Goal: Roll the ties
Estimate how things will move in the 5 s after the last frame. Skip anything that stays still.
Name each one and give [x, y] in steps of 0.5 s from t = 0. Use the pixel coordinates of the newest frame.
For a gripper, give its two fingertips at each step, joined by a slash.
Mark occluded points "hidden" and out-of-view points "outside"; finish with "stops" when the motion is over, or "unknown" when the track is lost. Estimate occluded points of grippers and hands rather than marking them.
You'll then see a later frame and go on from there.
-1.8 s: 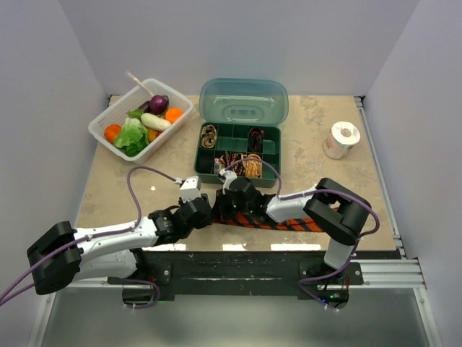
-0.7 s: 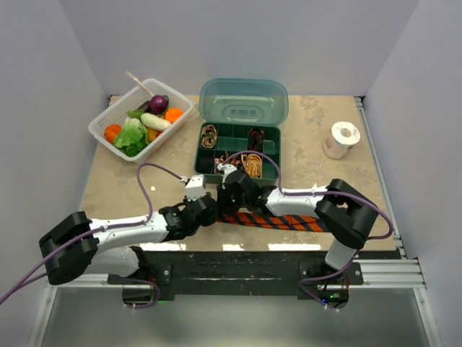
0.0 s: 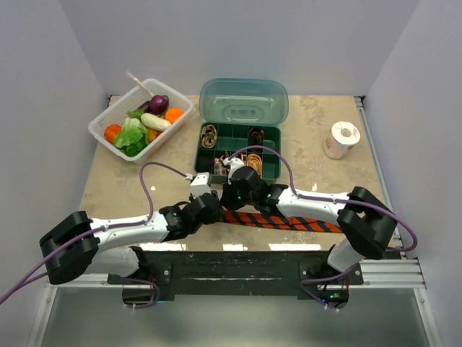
robot's left gripper: [213, 209]/[222, 208] [217, 210]/[217, 210] [212, 209]/[219, 209] [196, 205]/[209, 202] [201, 214]/[212, 211] [205, 213]/[214, 210] [204, 213]/[212, 210] [205, 211]/[211, 209] [204, 210]/[209, 208] [205, 207]/[211, 205] [204, 204]/[211, 202]
robot's right gripper: [221, 203]/[221, 203] [220, 209]/[220, 209] [223, 213]/[223, 213] [223, 214]/[223, 214] [221, 214]/[221, 214] [220, 213]/[220, 213] [216, 210]/[216, 210] [218, 207]/[218, 207] [223, 209]/[223, 209] [223, 207]/[223, 207] [220, 210]/[220, 210]

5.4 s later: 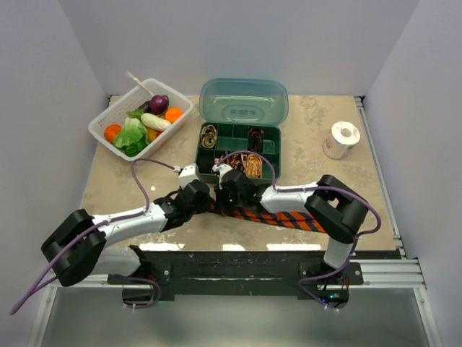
robot's left gripper: [202, 202]/[209, 200] [200, 203]/[208, 203] [198, 204]/[206, 203] [194, 205]/[202, 205] [193, 205]/[200, 205] [194, 204]/[201, 204] [194, 202]/[201, 202] [196, 203]/[202, 204] [206, 205]/[219, 207] [213, 207]/[226, 208] [212, 211]/[224, 212]
robot's right gripper: [215, 209]/[215, 209] [209, 212]/[209, 212] [210, 209]/[210, 209] [209, 209]/[209, 209] [202, 211]/[202, 211] [207, 206]/[207, 206] [218, 204]/[218, 204] [226, 203]/[226, 203] [227, 203]/[227, 203] [226, 204]/[226, 204] [219, 204]/[219, 204]

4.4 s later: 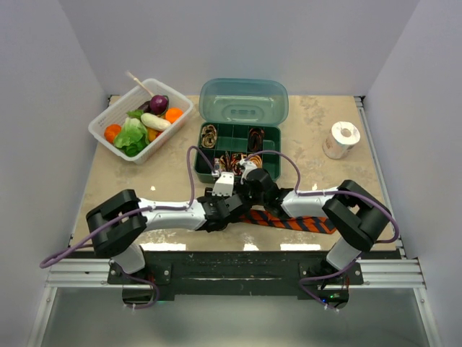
robot's left gripper: [212, 206]/[225, 208] [213, 210]/[225, 211] [208, 211]/[221, 211] [207, 208]/[220, 208] [208, 204]/[217, 204] [200, 219]/[200, 219] [207, 226]/[207, 226] [214, 223]/[214, 223] [217, 217]/[217, 217] stops
robot's right gripper: [227, 203]/[227, 203] [220, 204]/[220, 204] [217, 206]/[217, 206] [215, 210]/[215, 210] [210, 211]/[210, 211] [211, 207]/[211, 207] [221, 203]/[221, 203] [228, 210]/[228, 210] [228, 211]/[228, 211] [228, 211]/[228, 211] [224, 202]/[224, 202]

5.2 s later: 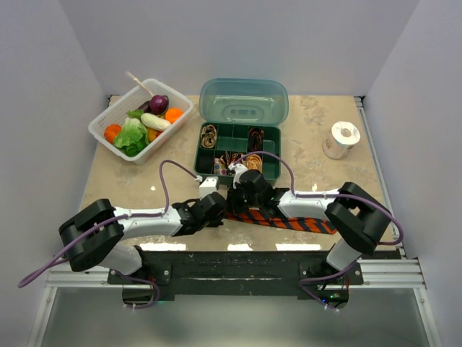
robot's left gripper: [219, 216]/[219, 216] [219, 216]/[219, 216] [219, 216]/[219, 216] [210, 211]/[222, 211] [192, 199]/[207, 195] [199, 206]/[208, 203] [205, 209]/[210, 207] [205, 208]/[210, 207] [206, 206]/[210, 204] stops
robot's right gripper: [223, 208]/[223, 208] [219, 205]/[219, 205] [215, 208]/[215, 208] [214, 207]/[214, 207] [214, 207]/[214, 207] [214, 207]/[214, 207] [214, 207]/[214, 207] [218, 198]/[218, 198] [220, 202]/[220, 202] [219, 202]/[219, 202] [217, 204]/[217, 204]

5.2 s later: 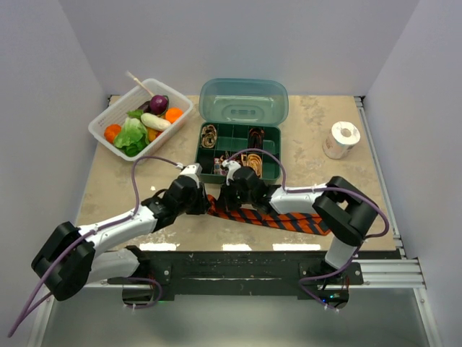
orange and navy striped tie: [271, 218] [263, 218] [255, 218] stops
robot's left gripper: [204, 204]/[210, 204] [199, 203]/[205, 204] [187, 206]/[193, 206] [194, 208]/[199, 209] [206, 211]/[216, 213] [209, 211]/[220, 214] [200, 204]/[212, 206] [182, 204]/[199, 201] [190, 209]/[204, 207] [199, 212]/[207, 210] [201, 211]/[206, 211]
robot's right gripper: [216, 205]/[216, 205] [217, 203]/[217, 203] [222, 201]/[222, 201] [231, 201]/[231, 201] [234, 201]/[234, 201] [230, 203]/[230, 203] [215, 201]/[215, 201] [209, 205]/[209, 205] [210, 207]/[210, 207] stops

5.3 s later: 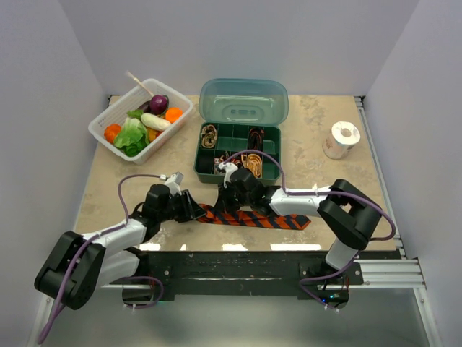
orange and navy striped tie: [252, 218] [252, 218] [249, 218] [248, 217] [246, 216] [245, 216] [242, 216] [240, 217] stops
robot's left gripper: [201, 212]/[205, 211] [200, 212]/[205, 211] [198, 211]/[203, 210] [195, 210]/[201, 209] [194, 207]/[201, 208] [193, 209]/[200, 210] [193, 208]/[200, 209] [191, 211]/[198, 214] [187, 214]/[194, 216] [192, 217]/[198, 220] [203, 216]/[215, 221]
robot's right gripper: [215, 208]/[215, 208] [221, 220]/[221, 220] [215, 218]/[215, 218] [217, 219]/[217, 219] [217, 217]/[217, 217] [208, 218]/[208, 218] [210, 219]/[210, 219] [225, 204]/[225, 204] [234, 202]/[234, 202] [242, 200]/[242, 200] [242, 201]/[242, 201]

